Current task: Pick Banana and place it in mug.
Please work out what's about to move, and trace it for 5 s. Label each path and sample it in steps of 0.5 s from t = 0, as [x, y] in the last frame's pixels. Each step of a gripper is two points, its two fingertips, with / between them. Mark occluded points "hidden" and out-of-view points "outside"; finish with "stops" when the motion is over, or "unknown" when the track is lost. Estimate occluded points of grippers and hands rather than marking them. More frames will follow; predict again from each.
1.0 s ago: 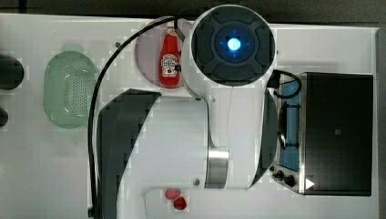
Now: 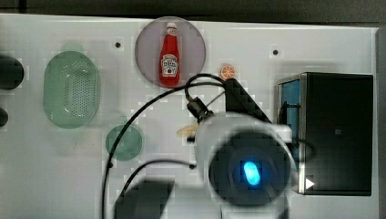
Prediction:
peeled yellow banana: [195, 131] [195, 131] [195, 131] [196, 133] [198, 134] [200, 133] [204, 136] [207, 143] hidden hidden [101, 155]
gripper: [228, 145]/[202, 113] [215, 163]/[195, 142] [222, 136]/[197, 124] [220, 136]/[197, 128] [213, 139]/[194, 133] [208, 130]/[198, 127] [212, 136]/[202, 133] [218, 140]/[204, 135] [180, 137]/[165, 133] [116, 161]/[103, 155] [102, 153]/[90, 148]

